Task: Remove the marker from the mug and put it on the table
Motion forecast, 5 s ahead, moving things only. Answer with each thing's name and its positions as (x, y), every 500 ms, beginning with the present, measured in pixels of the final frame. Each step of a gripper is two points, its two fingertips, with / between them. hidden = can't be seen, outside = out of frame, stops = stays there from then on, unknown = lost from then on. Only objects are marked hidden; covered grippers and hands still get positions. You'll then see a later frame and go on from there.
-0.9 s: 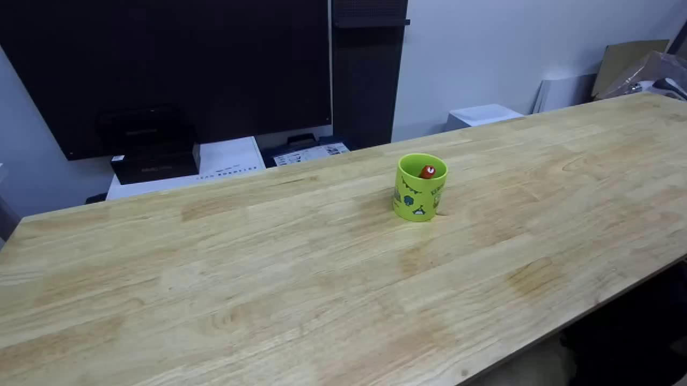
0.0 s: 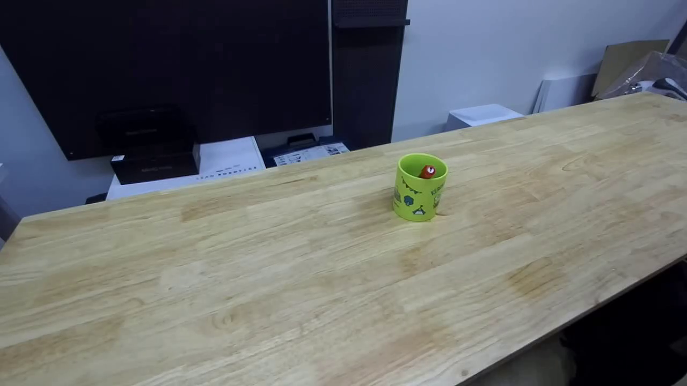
gripper: outside outside (623, 21)/(599, 36) (623, 16)/(598, 31) (555, 38)/(507, 51) (523, 91)/(470, 102) (502, 120)/(449, 132) (509, 131)/(459, 146) (483, 153)/(436, 171) (457, 163)/(412, 181) (437, 164)/(400, 180)

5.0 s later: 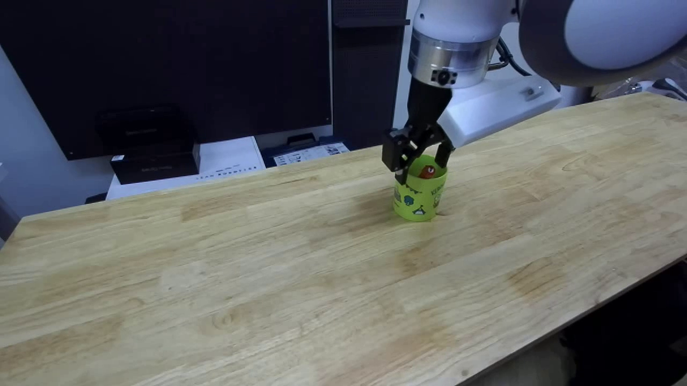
gray marker with red cap: (419, 189) (418, 186) (422, 166) (448, 135) (490, 117) (519, 117) (509, 134) (472, 155) (462, 169) (470, 178) (478, 186)
gripper: (437, 164)/(400, 180) (425, 170)/(410, 176) (430, 151)/(419, 154) (462, 109)/(449, 110) (526, 65)/(511, 64) (535, 101)/(523, 101) (526, 123)/(515, 124) (484, 149)/(474, 145) (466, 156)/(457, 151) (479, 166)/(469, 162) (494, 188)/(477, 183)

